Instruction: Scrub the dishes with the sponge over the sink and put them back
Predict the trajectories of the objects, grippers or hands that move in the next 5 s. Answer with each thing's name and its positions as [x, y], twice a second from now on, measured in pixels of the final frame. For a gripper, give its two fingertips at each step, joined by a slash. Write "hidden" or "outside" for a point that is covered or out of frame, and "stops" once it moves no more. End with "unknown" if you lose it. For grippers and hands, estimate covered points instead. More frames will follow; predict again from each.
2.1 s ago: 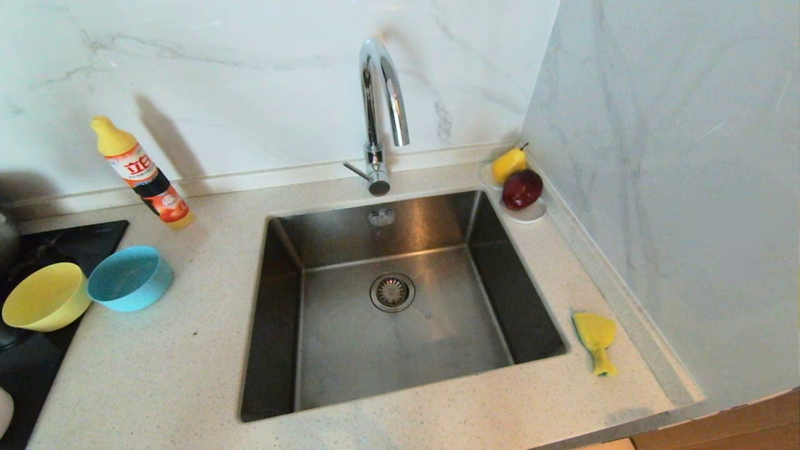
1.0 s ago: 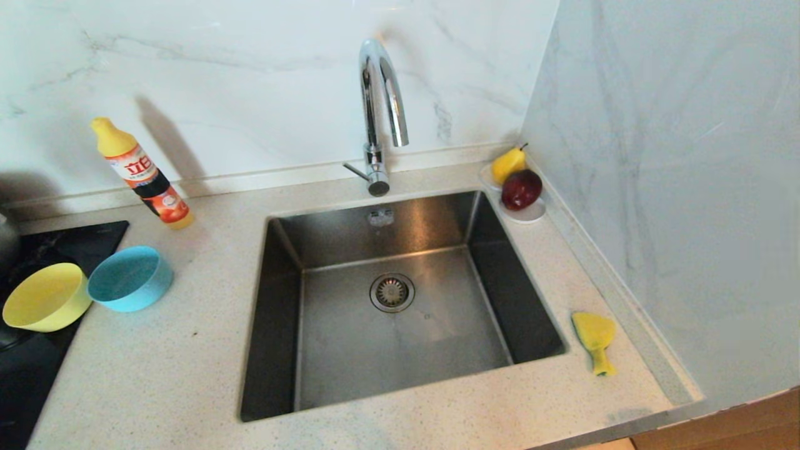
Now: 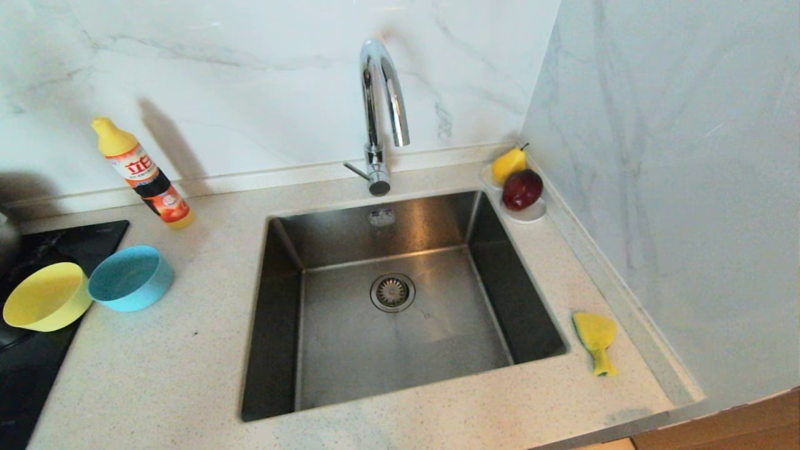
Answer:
pink bowl: hidden [0, 319] [3, 318] [8, 311] [15, 305] [21, 299] [26, 296] [27, 297] [38, 300] stops
robot's left gripper: outside outside outside outside outside outside outside outside outside/[1, 306] outside [9, 264]/[10, 263]

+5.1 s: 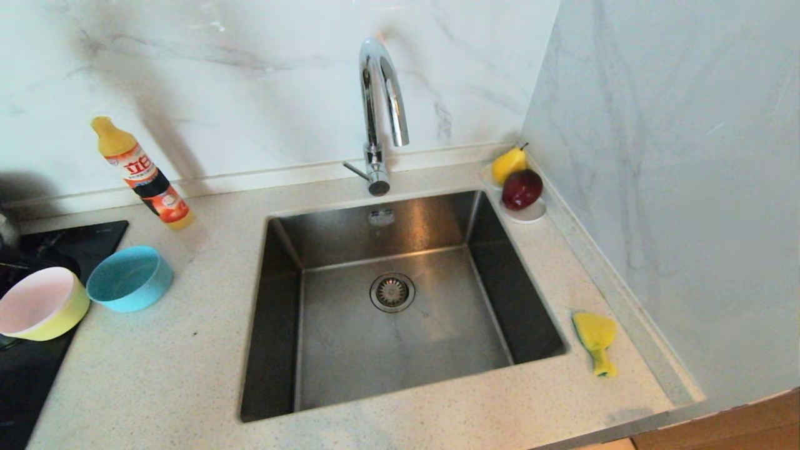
robot's left gripper: [28, 264]/[28, 263] [58, 298]/[98, 284] [66, 327]/[126, 311] [72, 334]/[139, 316] [80, 333]/[147, 313] [88, 314]/[153, 294] [114, 304]/[173, 284] [119, 292]/[178, 273] [112, 272]/[172, 257] [129, 271]/[185, 256] [142, 280]/[195, 265]

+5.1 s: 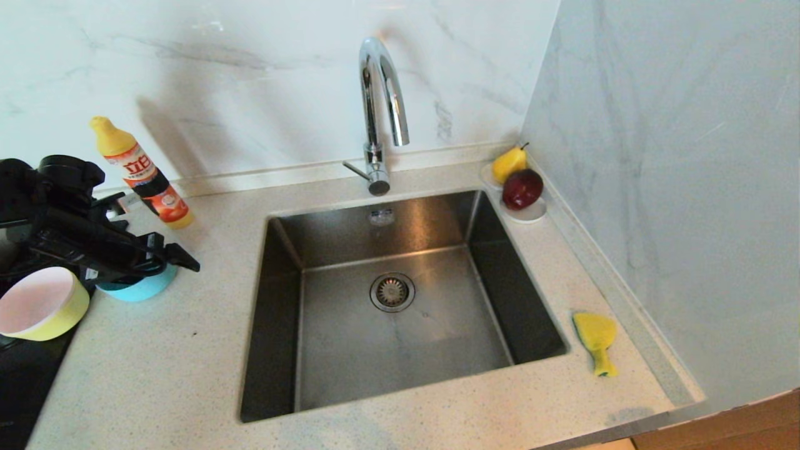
blue bowl: [136, 269] [136, 269] [136, 276] [135, 282] [126, 278] [87, 263] [37, 264] [6, 286] [9, 297] [10, 307] [9, 305]
robot's left gripper: [142, 282]/[196, 267] [148, 288]/[201, 273] [160, 284]/[187, 276] [172, 280]/[172, 280] [158, 263]/[158, 263] [122, 239]/[123, 239] [67, 239]/[67, 238] [30, 263]/[31, 262] [37, 276]/[38, 275] stops

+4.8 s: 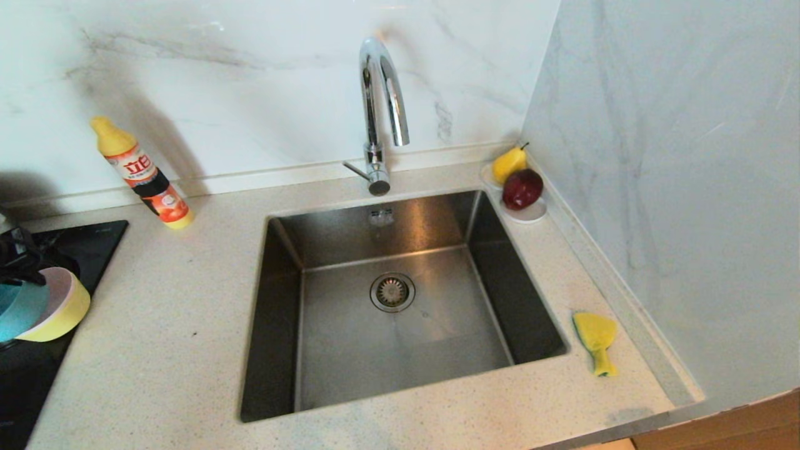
blue bowl: [8, 307] [12, 301] [24, 301] [24, 301] [25, 300] [30, 301] stops
robot's left gripper: [38, 283]/[39, 282] [42, 275]/[43, 274] [51, 277]/[52, 277] [51, 276]/[52, 276] [46, 277]/[54, 273] [23, 274]/[68, 251] [51, 194]/[52, 193] [61, 139]/[62, 139] [96, 129]/[97, 129] [30, 241]/[32, 241] outside

